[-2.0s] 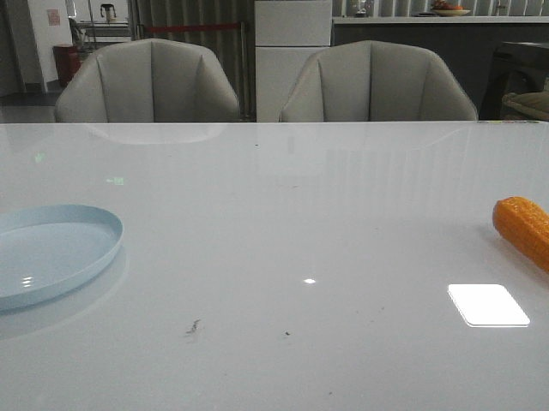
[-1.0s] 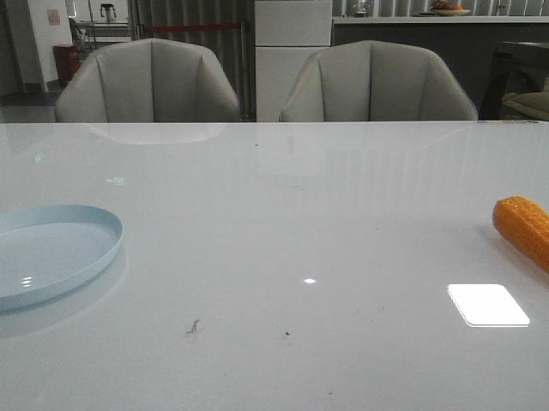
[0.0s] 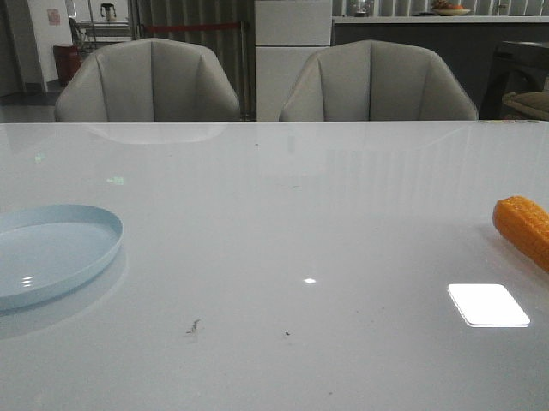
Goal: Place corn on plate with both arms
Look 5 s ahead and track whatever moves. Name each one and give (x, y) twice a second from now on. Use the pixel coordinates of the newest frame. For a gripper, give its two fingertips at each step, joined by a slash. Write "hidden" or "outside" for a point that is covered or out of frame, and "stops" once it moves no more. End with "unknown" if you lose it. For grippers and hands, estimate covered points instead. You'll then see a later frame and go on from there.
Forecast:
light blue plate: (21, 258) (21, 258) (21, 258) (21, 258) (21, 258) (21, 258) (16, 258) (71, 260) (158, 264) (245, 268) (278, 272)
robot's left gripper: outside outside outside outside outside outside outside outside (138, 177)/(148, 174) (199, 253)/(209, 251) (172, 260)/(217, 256)

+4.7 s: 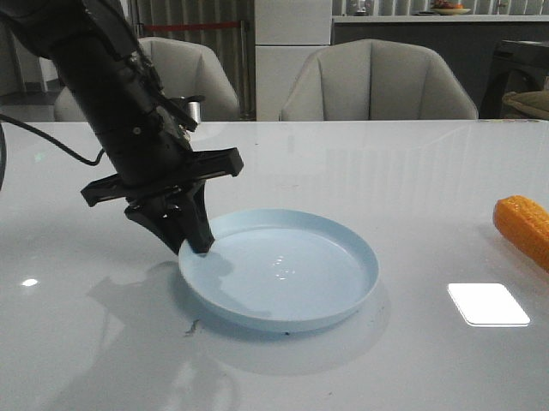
orange corn cob: (539, 238) (539, 238) (539, 238) (539, 238) (539, 238) (539, 238) (539, 238) (543, 237) (541, 231) (460, 209) (340, 193)
robot's left gripper: (192, 260)/(205, 258) (180, 229)/(224, 226) (122, 91)/(168, 92) outside outside outside stops
robot's right gripper: outside outside outside outside outside outside (523, 193)/outside (512, 231)/outside (515, 248)/outside (421, 185)/(463, 192) (278, 186)/(320, 189)

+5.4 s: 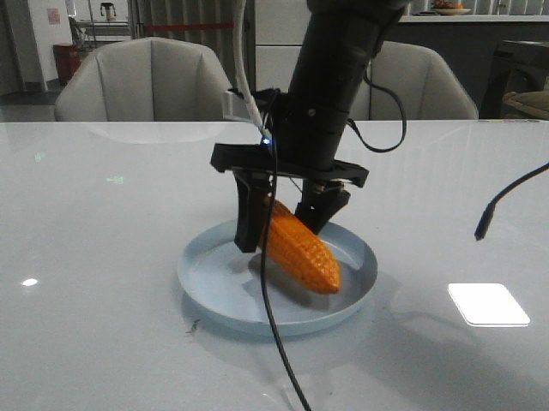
orange corn cob: (298, 246) (289, 263) stops
robot's right gripper: (246, 247)/(288, 249) (243, 267)/(294, 270) (226, 172)/(274, 175) outside outside outside outside stops

